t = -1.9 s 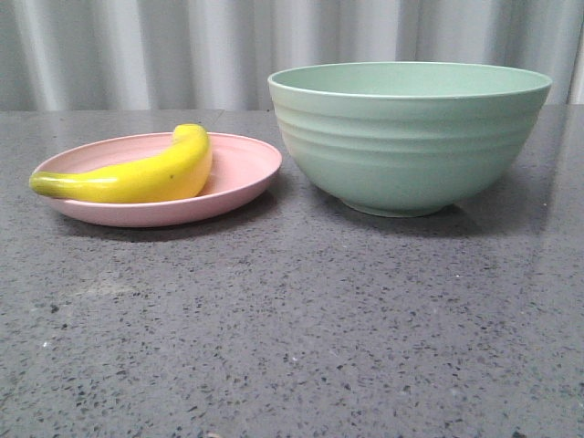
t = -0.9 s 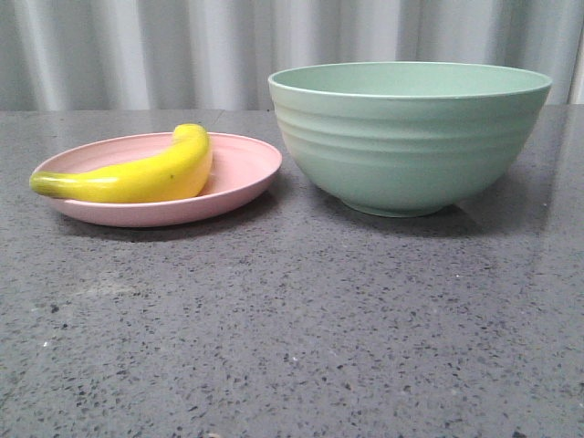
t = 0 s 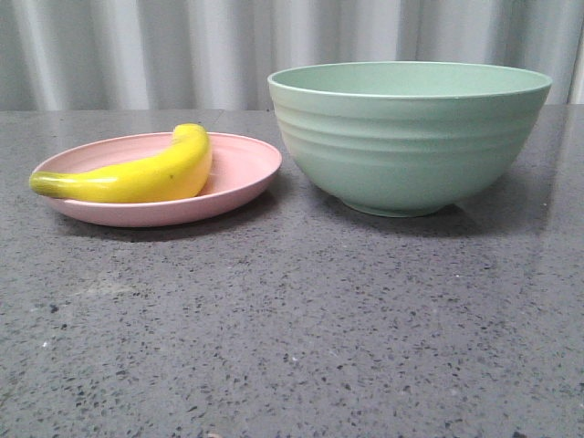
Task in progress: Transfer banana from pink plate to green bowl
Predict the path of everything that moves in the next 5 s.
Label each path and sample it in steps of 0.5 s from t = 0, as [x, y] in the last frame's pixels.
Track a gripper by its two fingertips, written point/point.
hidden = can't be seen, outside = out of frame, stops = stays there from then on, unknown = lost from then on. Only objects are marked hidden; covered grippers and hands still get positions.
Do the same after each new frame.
left gripper: outside outside outside outside outside outside outside [115, 71]/[47, 70] [182, 152]/[120, 144] [195, 194]/[136, 179] [189, 202]/[139, 184]

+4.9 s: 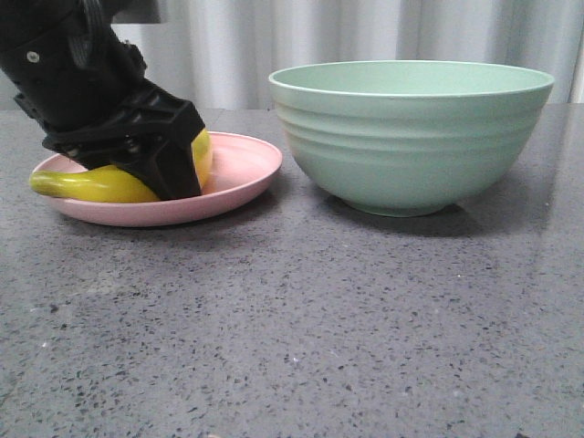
yellow banana: [142, 175] [139, 175] [140, 163] [160, 87] [204, 38] [257, 35] [300, 34] [305, 37] [318, 38] [380, 22] [438, 74]
left gripper: [190, 202]/[138, 183] [185, 202]/[143, 185] [185, 193]/[148, 176] [212, 119]/[173, 105] [266, 74]/[222, 60] [326, 73]/[280, 58] [377, 70]/[325, 54] [385, 53]/[323, 38] outside outside outside
right gripper: outside outside outside outside outside outside [402, 61]/[358, 23] [397, 52]/[361, 22] [402, 44]/[371, 20] outside [483, 49]/[407, 27]

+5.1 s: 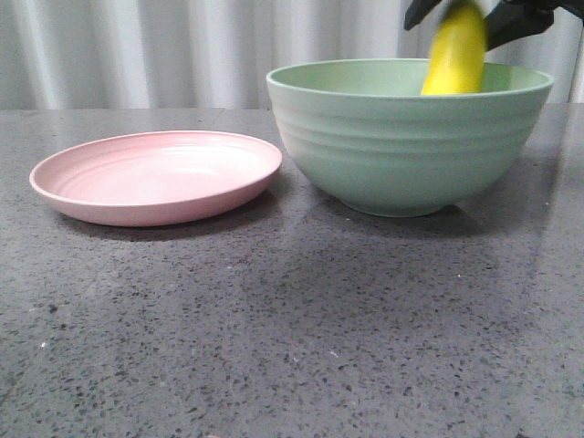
yellow banana: [449, 89] [435, 99] [428, 104] stops

